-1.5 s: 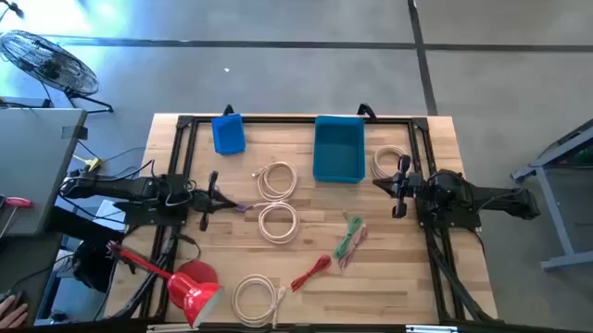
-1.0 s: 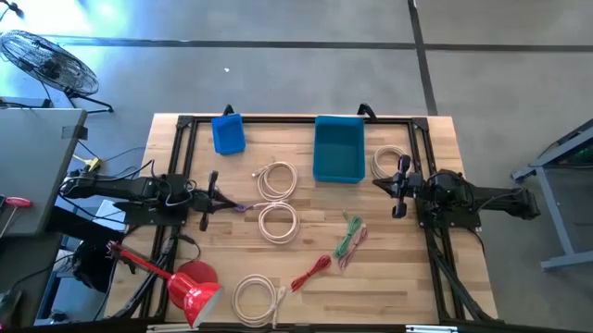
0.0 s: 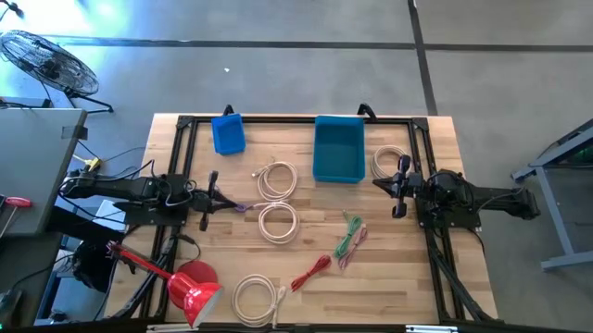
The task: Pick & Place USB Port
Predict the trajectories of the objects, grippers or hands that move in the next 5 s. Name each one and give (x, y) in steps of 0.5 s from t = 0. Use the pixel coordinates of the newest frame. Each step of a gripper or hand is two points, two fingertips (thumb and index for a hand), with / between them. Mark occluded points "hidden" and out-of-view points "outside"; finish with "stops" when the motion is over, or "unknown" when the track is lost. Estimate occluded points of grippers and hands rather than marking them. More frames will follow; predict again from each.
robot's left gripper: (237, 207)/(237, 207) (237, 207)/(237, 207) (237, 207)/(237, 207) (237, 206)/(237, 206) (238, 204)/(238, 204) (238, 203)/(238, 203) (238, 190)/(238, 191) (232, 167)/(236, 181) (243, 147)/(249, 163) (269, 139)/(271, 153) (263, 129)/(267, 142)
robot's right gripper: (373, 182)/(373, 182) (373, 182)/(373, 182) (373, 182)/(373, 182) (374, 180)/(374, 180) (375, 178)/(375, 178) (383, 157)/(383, 157) (379, 162)/(379, 162) (375, 166)/(375, 166) (373, 166)/(373, 166) stops

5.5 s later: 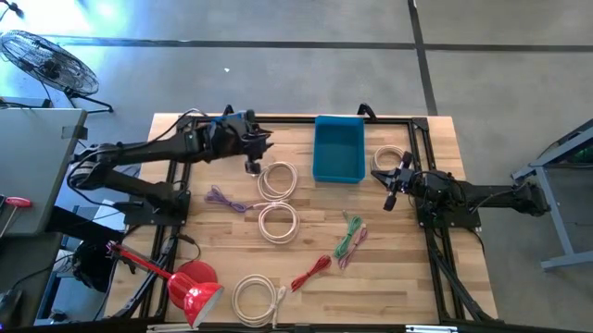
white coiled cable: (277, 181) (277, 181) (277, 181) (277, 181) (279, 180) (287, 173) (294, 167) (323, 161) (329, 160) (336, 164) (348, 174)
robot's left gripper: (274, 132)/(274, 142) (280, 149)/(279, 157) (281, 156)/(279, 163) (283, 159)/(281, 166) (284, 164)/(283, 170) (282, 168)/(282, 168) (296, 149)/(296, 149) (331, 138)/(331, 138) (336, 137)/(336, 138) (348, 143)/(347, 144) (359, 157)/(359, 157)
robot's right gripper: (371, 172)/(371, 172) (371, 172)/(371, 172) (370, 173)/(370, 173) (368, 176)/(368, 176) (368, 178)/(368, 178) (367, 180)/(367, 180) (365, 187)/(365, 187) (368, 184)/(368, 182) (369, 176)/(370, 172) (370, 177)/(372, 164) (376, 187)/(372, 172)

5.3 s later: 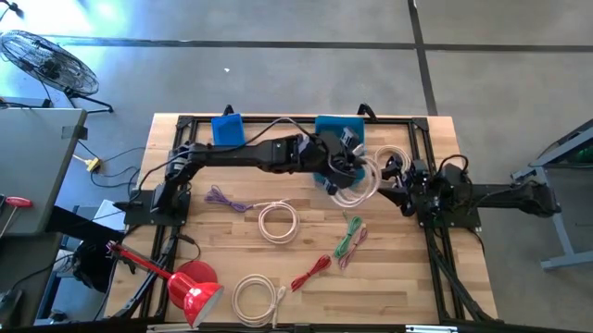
white coiled cable: (355, 180) (356, 181) (361, 174) (362, 153) (351, 136) (340, 137) (338, 146) stops
robot's left gripper: (367, 162)/(367, 163) (370, 162)/(370, 163) (366, 158)/(364, 162) (329, 146)/(327, 151) (288, 158)/(286, 163) (272, 179)/(270, 184) stops
robot's right gripper: (377, 189)/(371, 175) (365, 199)/(359, 184) (354, 194)/(354, 192) (350, 172)/(350, 170) (337, 155)/(337, 153) (334, 156)/(334, 155) (333, 160)/(335, 154) (344, 156)/(347, 141) (363, 209)/(360, 195) (358, 217)/(350, 204) (355, 234)/(346, 222)

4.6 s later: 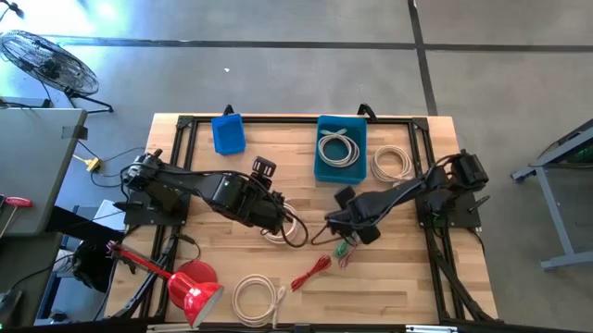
green bundled cable: (347, 237) (347, 237) (347, 237) (347, 232) (347, 221) (349, 215) (354, 228) stops
robot's left gripper: (268, 181)/(266, 186) (270, 182)/(268, 188) (273, 185)/(271, 191) (275, 190)/(274, 195) (278, 172)/(277, 177) (293, 169)/(292, 174) (322, 182)/(320, 187) (330, 177)/(328, 182) (340, 164)/(338, 170) (338, 165)/(336, 171) (340, 181)/(335, 189)
robot's right gripper: (357, 222)/(348, 209) (355, 237)/(345, 224) (352, 242)/(344, 233) (345, 235)/(344, 234) (343, 215)/(342, 214) (348, 214)/(348, 214) (353, 229)/(353, 228) stops

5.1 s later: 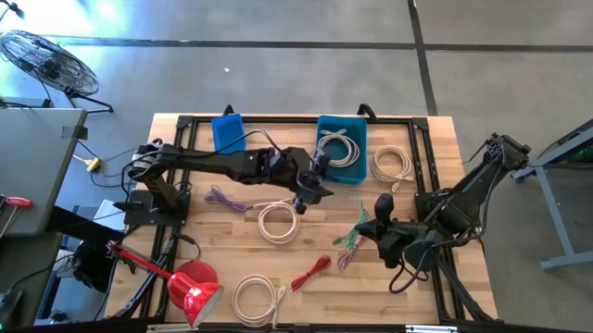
green bundled cable: (356, 228) (347, 221) (337, 214) (332, 209) (335, 205) (337, 204) (334, 184) (284, 130) hidden (233, 122) (239, 121)
robot's left gripper: (341, 179)/(335, 191) (348, 201)/(334, 219) (347, 201)/(333, 219) (348, 199)/(334, 217) (344, 204)/(338, 212) (341, 209)/(341, 209) (343, 194)/(342, 194) (300, 131)/(300, 132) (248, 120)/(248, 120) (243, 114)/(244, 114) (246, 112)/(247, 113)
robot's right gripper: (356, 230)/(356, 229) (349, 219)/(349, 218) (337, 213)/(337, 213) (333, 209)/(333, 209) (334, 209)/(334, 209) (334, 209)/(334, 209) (341, 201)/(342, 192) (355, 196)/(358, 184) (359, 194)/(362, 184) (359, 194)/(362, 185) (360, 200)/(362, 191)

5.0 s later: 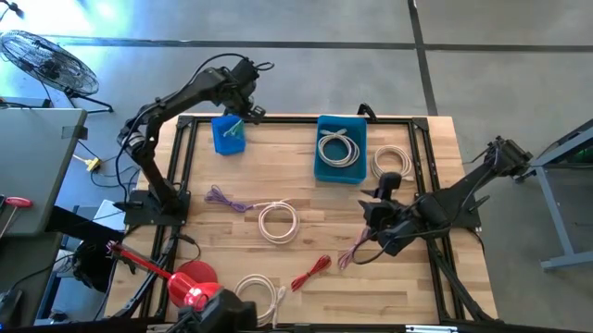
green bundled cable: (239, 121) (246, 124) (255, 118) (233, 102) (220, 98) (223, 117) (226, 123) (229, 115) (234, 110) (235, 114) (234, 117)
human hand: outside outside outside outside (201, 318)/(191, 313) (208, 319)/(197, 314) outside outside (196, 309)/(196, 296) stops
robot's left gripper: (246, 112)/(247, 113) (251, 115)/(252, 116) (262, 108)/(262, 109) (236, 78)/(237, 78) (224, 92)/(225, 92) (225, 109)/(225, 109) (231, 117)/(231, 117) (236, 105)/(236, 105) (233, 100)/(233, 101) (225, 110)/(225, 110) (226, 110)/(225, 110)
robot's right gripper: (360, 200)/(362, 191) (360, 204)/(362, 196) (359, 205)/(360, 196) (354, 203)/(356, 195) (351, 192)/(352, 184) (345, 197)/(345, 188) (345, 209)/(345, 200) (345, 209)/(344, 200) (340, 202)/(340, 196) (338, 194)/(338, 188) (337, 194)/(337, 188)

